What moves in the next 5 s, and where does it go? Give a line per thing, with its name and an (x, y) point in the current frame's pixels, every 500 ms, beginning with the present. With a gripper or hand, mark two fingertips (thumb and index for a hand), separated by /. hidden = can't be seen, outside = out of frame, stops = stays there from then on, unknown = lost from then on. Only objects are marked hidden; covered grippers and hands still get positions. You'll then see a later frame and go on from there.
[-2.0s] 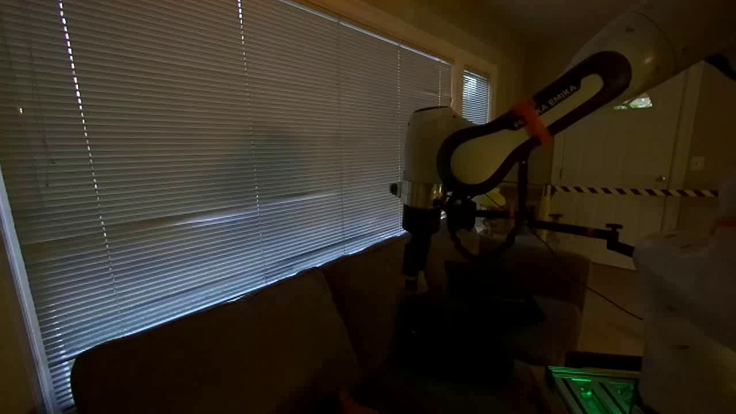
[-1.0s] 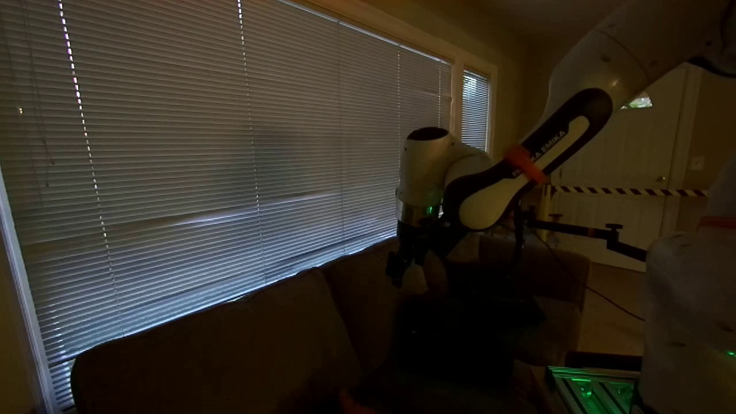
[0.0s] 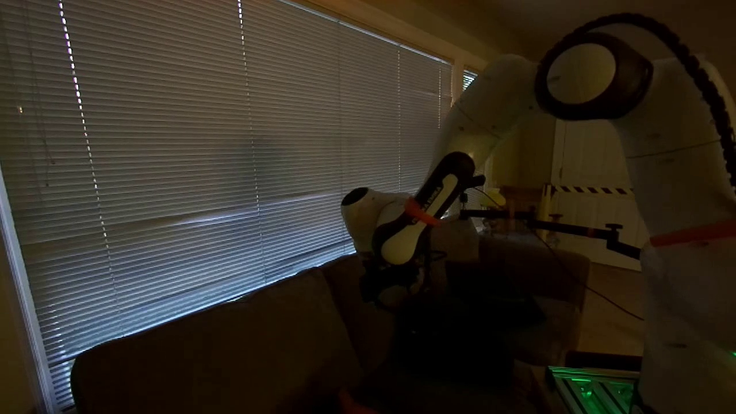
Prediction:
human hand: outside outside outside outside outside (713, 149)/(700, 160) (702, 158)/(689, 168) (687, 169)/(675, 178) (673, 181)/(661, 189) outside outside
gripper: (409, 293)/(380, 305) (411, 296)/(382, 306) (426, 324)/(395, 327) (416, 336)/(386, 337) (395, 344)/(366, 347) (391, 354)/(362, 358) (397, 358)/(368, 360) (401, 373)/(373, 371) (386, 379)/(359, 377) stops

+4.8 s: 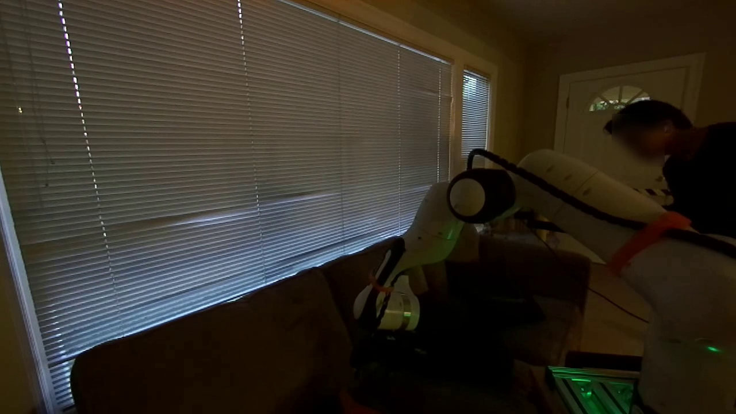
dark cloth: (320, 406) (320, 406) (320, 406) (320, 406) (320, 406) (320, 406) (320, 406) (318, 406) (316, 406) (314, 406) (300, 404)
human hand: outside outside outside outside outside outside outside outside outside (630, 192)/(620, 199) (645, 181)/(634, 187)
gripper: (385, 380)/(358, 377) (385, 378)/(359, 376) (367, 386)/(341, 385) (352, 393)/(325, 392) (347, 393)/(321, 391) (355, 395)/(329, 390) (349, 400)/(324, 392) (336, 406)/(316, 398) (324, 406)/(319, 404) (319, 407)/(317, 406) (297, 403)/(295, 401)

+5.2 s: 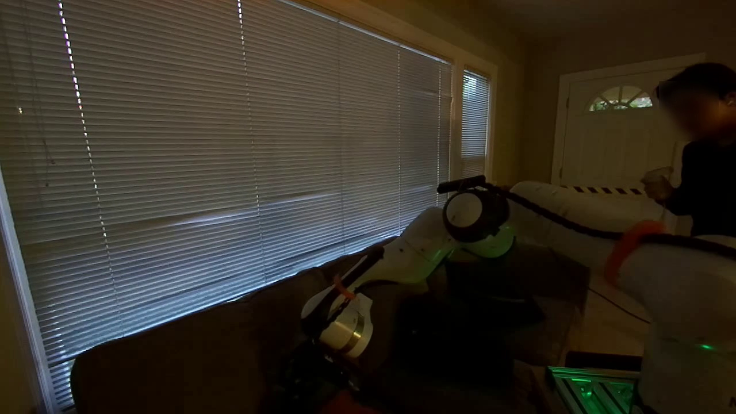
dark cloth: (292, 402) (270, 407) hidden hidden hidden hidden hidden hidden hidden hidden hidden
human hand: (654, 174)/(643, 181) (660, 161)/(649, 168) (672, 148)/(660, 155) (686, 135)/(674, 142) (701, 121)/(688, 129) (678, 131)/(666, 139) (666, 138)/(654, 146) (684, 133)/(671, 141) (683, 131)/(670, 140) (664, 133)/(650, 141) (671, 132)/(657, 140)
gripper: (286, 400)/(283, 399) (266, 399)/(263, 397) (237, 392)/(233, 390) (188, 410)/(184, 408) outside outside outside outside outside outside outside

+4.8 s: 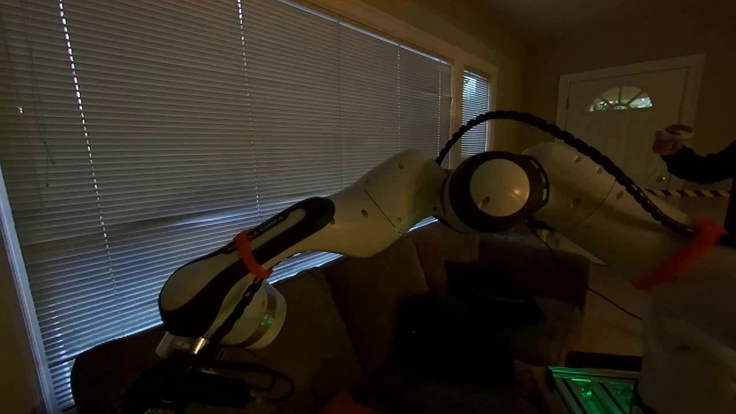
human hand: (668, 132)/(654, 140) (675, 131)/(661, 140) (681, 130)/(667, 139) (687, 131)/(672, 140) (690, 133)/(676, 141) (693, 134)/(679, 141) (695, 135)/(681, 142) (695, 136)/(681, 143) (701, 135)/(689, 142) stops

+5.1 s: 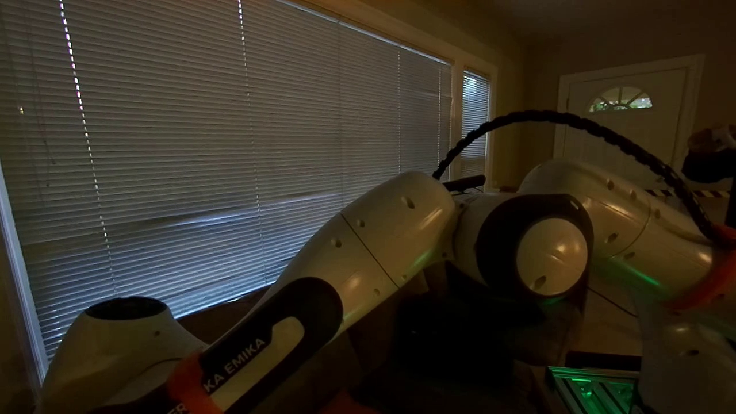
human hand: (703, 133)/(689, 141) (705, 131)/(691, 139) (707, 129)/(693, 137) (686, 131)/(672, 140) (668, 133)/(654, 142) (676, 133)/(662, 141) (682, 135)/(669, 143) (689, 132)/(676, 140) (701, 131)/(689, 138) outside outside

